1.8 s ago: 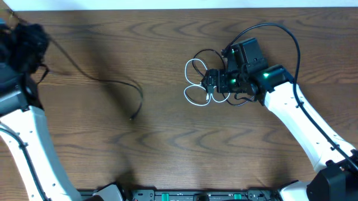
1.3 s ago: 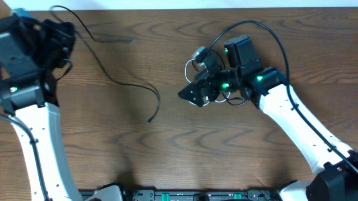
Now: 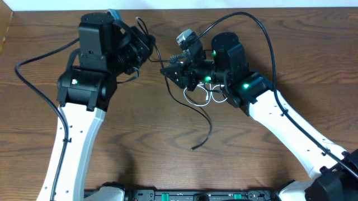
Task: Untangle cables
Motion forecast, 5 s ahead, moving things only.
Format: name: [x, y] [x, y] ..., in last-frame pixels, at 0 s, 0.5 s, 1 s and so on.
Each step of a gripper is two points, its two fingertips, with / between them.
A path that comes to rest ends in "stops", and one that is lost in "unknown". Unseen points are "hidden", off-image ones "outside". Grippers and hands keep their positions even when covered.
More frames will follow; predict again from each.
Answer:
long black cable: [169, 87] [175, 89] [178, 90] [178, 91] [178, 92] [178, 92] [178, 92] [173, 61] [176, 35] [169, 18] [148, 12]
robot's left gripper: [154, 41]/[155, 40] [162, 48]/[163, 47] [156, 56]/[169, 44] [159, 58]/[171, 43] [162, 57]/[170, 45] [165, 55]/[170, 48] [167, 52]/[168, 51] [170, 37]/[170, 36] outside outside outside
robot's right gripper: [161, 70]/[169, 62] [165, 65]/[166, 64] [165, 65]/[165, 65] [165, 64]/[165, 64] [162, 64]/[162, 64] [161, 66]/[161, 66] [161, 66]/[161, 66] [163, 70]/[172, 60] [200, 65]/[215, 64] [207, 72]/[225, 73] [207, 78]/[226, 79]

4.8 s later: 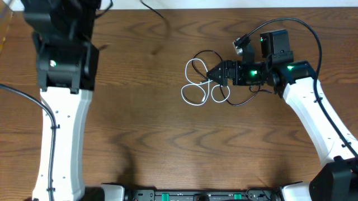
long black cable: [147, 9] [151, 16] [147, 30] [126, 44] [93, 54] [84, 58] [84, 58] [84, 58] [84, 58] [77, 47] [79, 42]
robot's left gripper: outside outside outside [90, 16]/[91, 15] [20, 50]/[38, 33] [38, 64]/[51, 52] [98, 58]/[117, 45] [111, 64]/[126, 52] [119, 65]/[129, 54] [119, 42]/[119, 41] [98, 44]/[113, 27]
robot's right gripper: [208, 74]/[226, 75] [205, 83]/[225, 83] [201, 84]/[222, 83] [198, 87]/[219, 84] [199, 86]/[220, 84] [194, 90]/[216, 86] [194, 91]/[216, 88] stops

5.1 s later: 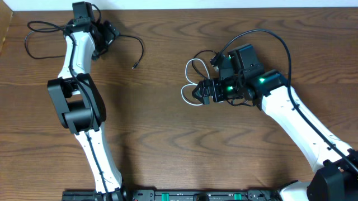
robot's left gripper: [99, 51]/[115, 34] [128, 57]/[140, 47] [135, 58]/[149, 55] [134, 55]/[143, 54] [135, 58]/[145, 57] [140, 56]/[141, 56] [137, 30]/[140, 29] [128, 39]/[148, 31] [149, 65]/[170, 52] [161, 88]/[185, 80] [131, 90]/[161, 84]
robot's right gripper: [193, 93]/[215, 90] [193, 93]/[215, 90] [193, 94]/[215, 90] [193, 93]/[215, 89] [193, 93]/[215, 89] [193, 93]/[215, 89] [193, 95]/[215, 91] [195, 94]/[217, 90] [227, 78]/[250, 83] [223, 76]/[247, 78] [219, 69]/[242, 71]

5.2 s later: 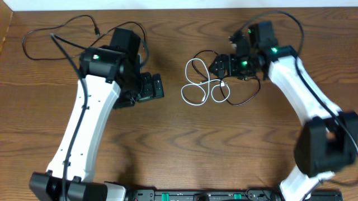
white cable: [202, 86] [202, 86] [202, 83] [206, 63] [216, 49] [212, 55] [212, 55] [231, 48] [237, 45] [223, 58] [212, 72]
short black cable: [225, 79] [225, 79] [225, 79] [225, 78] [225, 76] [223, 78] [220, 79] [218, 83] stops
robot's left gripper: [131, 101]/[161, 95] [132, 106]/[161, 97] [132, 103]/[161, 94] [133, 103]/[161, 94] [134, 99]/[162, 90] [123, 100]/[150, 85] [123, 102]/[150, 87] [123, 104]/[149, 88] [123, 103]/[149, 88] [129, 98]/[153, 80] [157, 74]/[174, 72]
robot's right gripper: [210, 69]/[230, 69] [199, 64]/[212, 63] [201, 67]/[201, 67] [206, 31]/[206, 31] [227, 10]/[227, 10] [211, 4]/[211, 4] outside outside outside [227, 7]/[227, 7] [209, 29]/[209, 29]

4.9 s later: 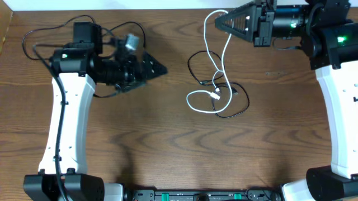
white cable: [214, 69] [203, 82] [203, 77] [202, 77] [202, 78] [202, 77] [207, 72] [211, 59] [203, 45] [195, 46] [187, 51]
robot's left gripper: [150, 79]/[168, 72] [166, 51]/[174, 56] [189, 52]/[199, 63] [194, 52]/[201, 61] [196, 54]/[201, 60] [197, 56]/[200, 59] [198, 55]/[199, 56] [196, 32]/[197, 33] [187, 22]/[188, 22] [174, 27]/[175, 26] [173, 28]/[174, 27]
robot's right gripper: [214, 25]/[214, 25] [197, 38]/[197, 38] [196, 32]/[196, 32] [196, 31]/[196, 31] [196, 31]/[196, 31] [196, 31]/[196, 31] [208, 25]/[208, 24] [243, 27]/[256, 28] [250, 46]/[276, 48] [219, 82]/[241, 78] [198, 103]/[213, 95]

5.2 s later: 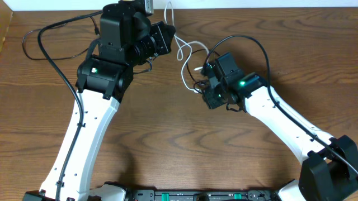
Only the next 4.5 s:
white cable: [184, 52] [179, 56] [180, 55] [173, 58] [170, 59] [168, 57] [173, 45] [156, 43] [116, 55] [87, 64]
robot's left gripper: [172, 30]/[173, 29] [172, 31]/[173, 31] [172, 32]/[173, 32] [161, 35]/[162, 34] [160, 35]/[161, 35] [161, 37]/[162, 37] [167, 28]/[168, 28] [145, 20]/[146, 20] [96, 26]/[98, 25] [59, 37]/[60, 37]
robot's right gripper: [204, 98]/[215, 93] [207, 104]/[221, 97] [216, 96]/[216, 96] [217, 94]/[217, 94] [208, 116]/[208, 116] [211, 96]/[211, 96] [236, 78]/[236, 78] [208, 84]/[232, 87] [195, 95]/[219, 96] [182, 107]/[206, 103]

